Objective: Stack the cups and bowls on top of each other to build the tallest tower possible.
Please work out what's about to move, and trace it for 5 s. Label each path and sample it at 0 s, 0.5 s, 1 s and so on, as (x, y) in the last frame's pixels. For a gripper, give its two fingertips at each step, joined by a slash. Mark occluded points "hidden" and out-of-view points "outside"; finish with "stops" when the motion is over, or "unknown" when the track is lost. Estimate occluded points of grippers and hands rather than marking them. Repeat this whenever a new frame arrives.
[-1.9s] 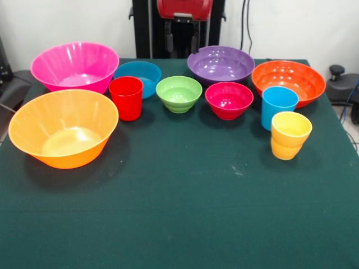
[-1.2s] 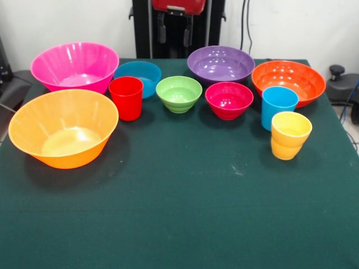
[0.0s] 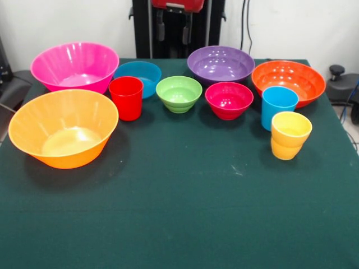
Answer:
gripper: (185, 43)/(167, 40) (185, 45)/(166, 43) (187, 49)/(169, 47) (188, 52)/(171, 50) (184, 52)/(166, 51) (183, 52)/(165, 51) (184, 52)/(166, 51) (189, 56)/(171, 54) (204, 60)/(185, 59) (206, 61)/(188, 59) (204, 63)/(187, 61)

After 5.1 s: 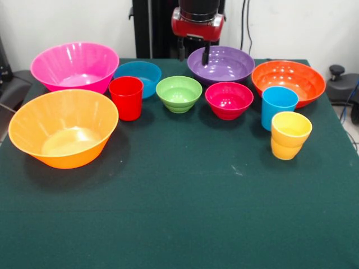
gripper: (204, 64)/(187, 61) (201, 68)/(185, 64) (197, 75)/(181, 70) (194, 81)/(179, 77) (191, 81)/(176, 76) (191, 81)/(177, 76) (190, 81)/(175, 76) stops

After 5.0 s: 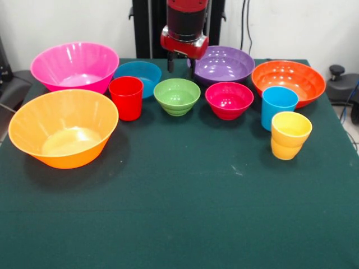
gripper: (190, 78)/(175, 73) (190, 78)/(175, 73) (190, 78)/(175, 73) (190, 78)/(175, 73) (190, 78)/(175, 73) (190, 78)/(175, 73) (189, 78)/(174, 73) (183, 76)/(169, 70) (181, 75)/(168, 69) (180, 77)/(166, 71) (179, 76)/(165, 70)

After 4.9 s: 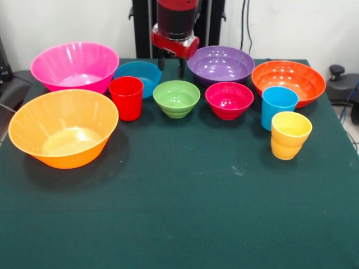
gripper: (179, 78)/(165, 71) (177, 73)/(163, 67) (178, 71)/(163, 65) (187, 72)/(171, 66) (189, 71)/(174, 65) (192, 67)/(179, 60) (191, 71)/(179, 63) (193, 70)/(182, 62) (193, 69)/(183, 61) (193, 69)/(182, 61) (191, 75)/(180, 66)

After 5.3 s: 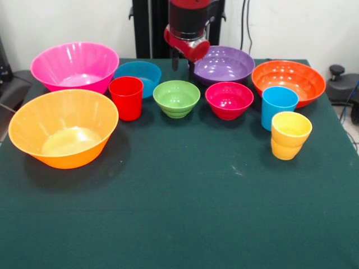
small green bowl: (177, 99) (181, 96) (181, 93) (182, 92) (182, 93) (181, 92) (187, 90) (190, 90) (190, 91) (189, 94) (188, 95)
gripper: (188, 80)/(177, 71) (182, 86)/(172, 77) (183, 87)/(173, 78) (183, 87)/(173, 78) (183, 87)/(173, 78) (182, 86)/(173, 78) (178, 82)/(178, 82) stops

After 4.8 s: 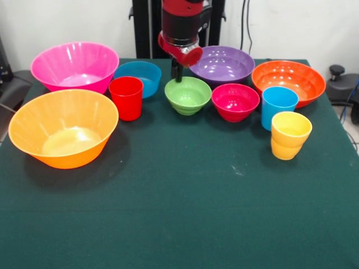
small green bowl: (188, 95) (188, 95) (188, 95) (182, 89) (177, 83) (177, 85) (177, 81) stops
gripper: (177, 80)/(177, 80) (176, 79)/(176, 79) (175, 79)/(175, 79) (174, 69)/(174, 69) (172, 62)/(172, 62) (171, 62)/(171, 62) (169, 62)/(169, 62) (167, 63)/(167, 63) (166, 64)/(166, 64) (168, 63)/(168, 63) (172, 60)/(172, 60)

